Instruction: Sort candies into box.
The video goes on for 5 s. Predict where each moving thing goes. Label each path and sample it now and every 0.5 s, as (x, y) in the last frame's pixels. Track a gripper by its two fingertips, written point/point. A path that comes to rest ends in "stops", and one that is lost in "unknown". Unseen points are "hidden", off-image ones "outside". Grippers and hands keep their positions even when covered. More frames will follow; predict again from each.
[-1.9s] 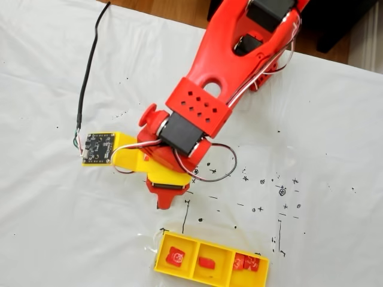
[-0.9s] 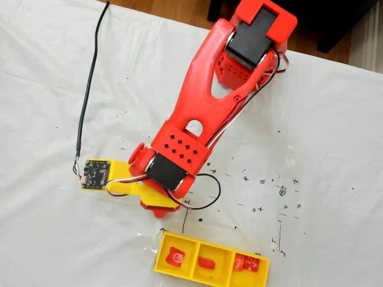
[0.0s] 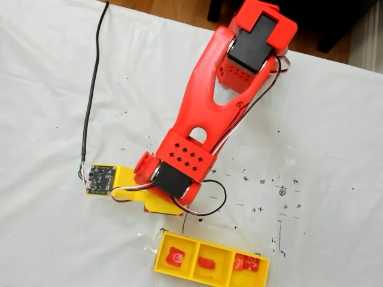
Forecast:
red and yellow robot gripper: (165, 195)/(167, 183) (174, 221)/(175, 209) (184, 244)/(184, 233) (197, 259)/(197, 248) (209, 274)/(209, 262) (217, 284)/(211, 262) (214, 273)/(210, 259) (197, 226)/(196, 220) (178, 196)/(179, 184) (162, 188)/(164, 166) (150, 180)/(153, 151)

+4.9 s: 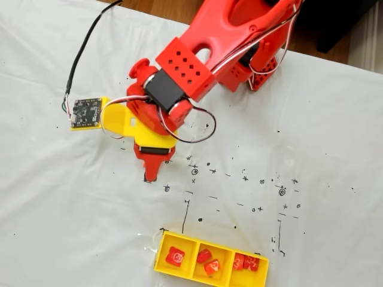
orange wrapped candy: hidden hidden hidden hidden hidden hidden (165, 240) (172, 258) stops
red and yellow robot gripper: (150, 181)/(153, 151) (153, 176)/(155, 148) (150, 182)/(153, 152) (148, 184)/(152, 155) (148, 167)/(151, 155) (149, 195)/(151, 182) (166, 251)/(164, 237) (176, 269)/(172, 254) (174, 265)/(172, 252) (169, 267)/(169, 253) (172, 264)/(171, 251)

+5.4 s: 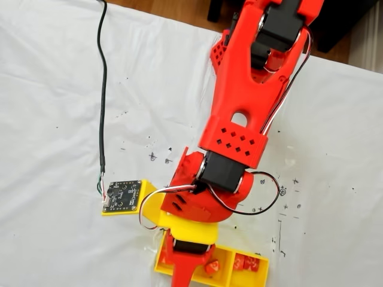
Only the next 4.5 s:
red and yellow robot gripper: (178, 286)/(171, 251) (176, 255)/(173, 245) (206, 204)/(203, 200) (232, 158)/(229, 154) (235, 147)/(232, 144) (230, 146)/(227, 143) stops

